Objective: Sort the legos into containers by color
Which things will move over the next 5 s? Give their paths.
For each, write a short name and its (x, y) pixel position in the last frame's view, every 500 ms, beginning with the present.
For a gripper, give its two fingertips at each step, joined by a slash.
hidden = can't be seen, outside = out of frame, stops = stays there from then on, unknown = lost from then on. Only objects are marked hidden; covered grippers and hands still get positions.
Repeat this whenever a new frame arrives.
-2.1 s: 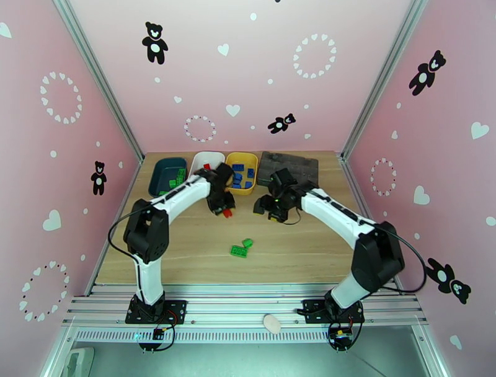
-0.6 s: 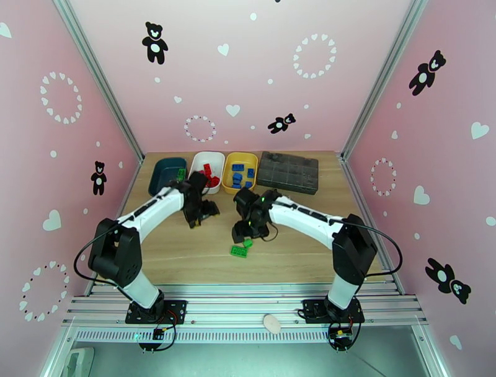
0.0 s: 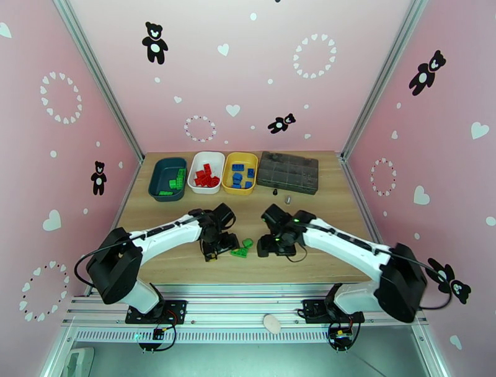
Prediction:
small green lego brick: (247, 243) hidden hidden hidden hidden hidden (177, 185) (174, 183) stops
left gripper: (214, 258)/(236, 251) (231, 252)/(247, 244) (243, 247)/(252, 240) (244, 245)/(251, 240) (239, 229)/(246, 226) (208, 201)/(216, 197) (172, 189)/(182, 183) (166, 191)/(181, 183) (173, 223)/(191, 207) (178, 242)/(197, 222) (179, 244)/(199, 224)
right gripper: (270, 254)/(273, 245) (281, 257)/(283, 248) (289, 259)/(291, 250) (291, 260)/(293, 250) (285, 252)/(287, 243) (268, 234)/(270, 224) (252, 226)/(254, 216) (243, 235)/(251, 225) (239, 251)/(246, 240) (238, 255)/(243, 246) (238, 249)/(242, 242)

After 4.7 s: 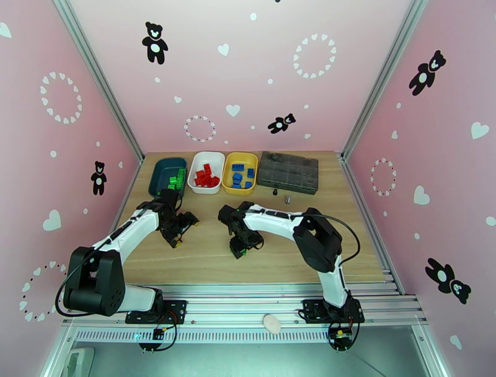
long green lego brick: (240, 251) (239, 243) (233, 231) (227, 220) (215, 207) (193, 194) (191, 199) (197, 204) (199, 202) stops
left gripper: (179, 244)/(198, 224) (180, 244)/(199, 224) (187, 234)/(204, 214) (193, 223)/(208, 204) (188, 217)/(201, 198) (164, 219)/(175, 198) (163, 228)/(173, 208) (174, 229)/(183, 211) (183, 219)/(189, 205) (192, 210)/(196, 198) (197, 204)/(199, 197)
right gripper: (239, 254)/(243, 247) (237, 246)/(241, 239) (234, 233)/(234, 227) (232, 220)/(226, 216) (222, 208)/(214, 204) (200, 197)/(193, 191) (198, 202)/(191, 196) (203, 207)/(196, 201) (205, 205)/(198, 198) (207, 203)/(200, 196) (208, 202)/(201, 195)

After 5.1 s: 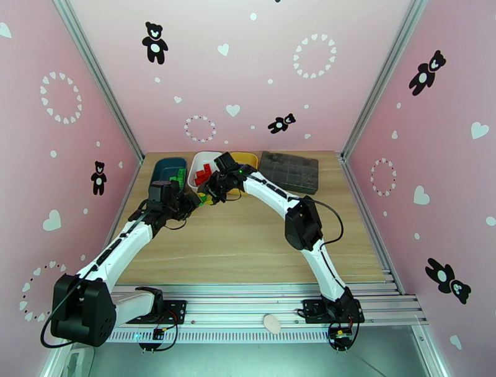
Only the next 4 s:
long green lego brick: (201, 199) (201, 189) (171, 171) (171, 177) (171, 182) (171, 186) stops
left gripper: (198, 203)/(199, 198) (197, 195)/(198, 190) (168, 175)/(168, 170) (149, 188)/(158, 178) (129, 201)/(148, 185) (116, 214)/(145, 195) (132, 215)/(163, 201) (141, 208)/(173, 197) (144, 209)/(176, 199)
right gripper: (208, 202)/(201, 195) (220, 200)/(205, 186) (254, 209)/(238, 195) (276, 205)/(279, 200) (297, 201)/(319, 206) (313, 201)/(350, 211) (313, 204)/(346, 211) (311, 204)/(342, 210) (304, 206)/(332, 211)

